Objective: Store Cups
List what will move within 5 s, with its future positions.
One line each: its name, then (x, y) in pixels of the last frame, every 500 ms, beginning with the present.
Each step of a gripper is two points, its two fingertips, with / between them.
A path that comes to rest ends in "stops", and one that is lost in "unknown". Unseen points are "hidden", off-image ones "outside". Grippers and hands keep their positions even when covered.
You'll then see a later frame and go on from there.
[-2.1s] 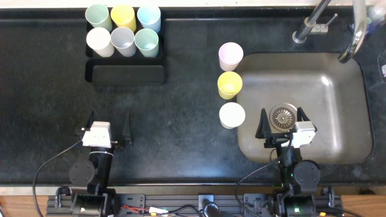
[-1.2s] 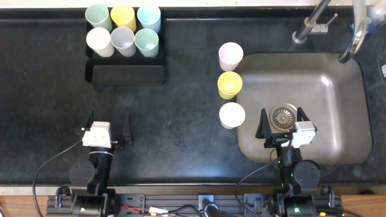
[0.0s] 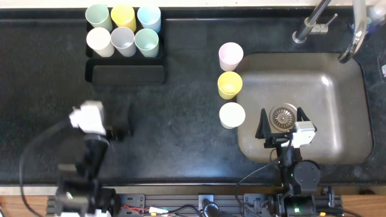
pink cup: (231, 57) (231, 57) (231, 57) (231, 57) (231, 57) (227, 54) (167, 44) (85, 35) (95, 53) (100, 62) (97, 64)
robot's left gripper: (96, 99)/(128, 101) (159, 18)/(192, 15) (199, 48)/(228, 41) (202, 55)/(230, 48) (200, 61)/(228, 53) (212, 56)/(219, 54) (187, 49)/(187, 49) (66, 50)/(66, 50) (85, 66)/(85, 65) (88, 70)/(88, 69) (85, 71)/(85, 71)

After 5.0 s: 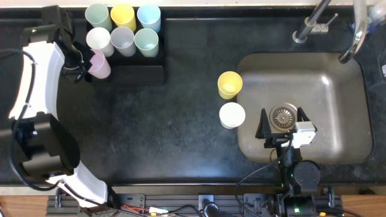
yellow cup: (230, 85) (230, 85) (230, 85) (230, 85) (230, 85) (228, 83) (220, 74) (145, 59) (118, 58) (121, 63) (122, 66)
robot's left gripper: (85, 71)/(85, 71) (88, 74)/(90, 71) (81, 82)/(98, 58) (184, 77)/(214, 69) (195, 89)/(223, 84) (204, 87)/(221, 84) (206, 75)/(206, 75) (99, 60)/(99, 60) (106, 67)/(107, 66) (111, 70)/(111, 70) (107, 80)/(126, 61)

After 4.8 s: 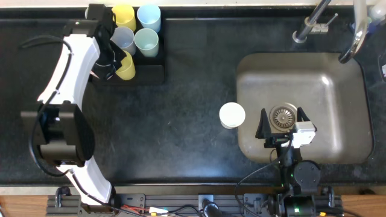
robot's left gripper: (112, 72)/(114, 70) (105, 80)/(125, 59) (68, 107)/(97, 85) (85, 104)/(120, 105) (96, 111)/(129, 114) stops
robot's right gripper: (266, 110)/(299, 109) (266, 110)/(299, 109) (266, 110)/(299, 109) (266, 110)/(299, 109) (266, 110)/(299, 109) (266, 110)/(299, 109) (266, 110)/(299, 109) (269, 112)/(304, 111) (260, 106)/(294, 98) (245, 121)/(269, 104) (239, 118)/(263, 103)

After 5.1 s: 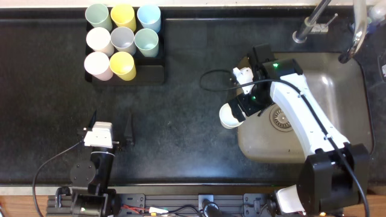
white cup: (232, 115) (230, 103) (207, 78) (151, 63) (154, 64) (151, 66) (153, 68) stops
robot's right gripper: (238, 117)/(262, 102) (248, 110)/(249, 110) (223, 49)/(223, 49) (166, 57)/(166, 57) (168, 58)/(168, 58) (165, 61)/(165, 61) (164, 62)/(164, 62) (165, 64)/(165, 64) (166, 65)/(166, 65) (156, 75)/(174, 54) (154, 61)/(174, 41)

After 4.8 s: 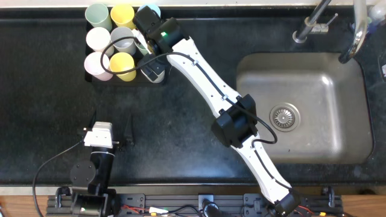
robot's right gripper: (154, 73)/(173, 52) (182, 27)/(211, 9) (258, 56)/(297, 51) (264, 65)/(298, 67) (269, 96)/(301, 99) (274, 110)/(306, 114) (276, 109)/(308, 113) stops

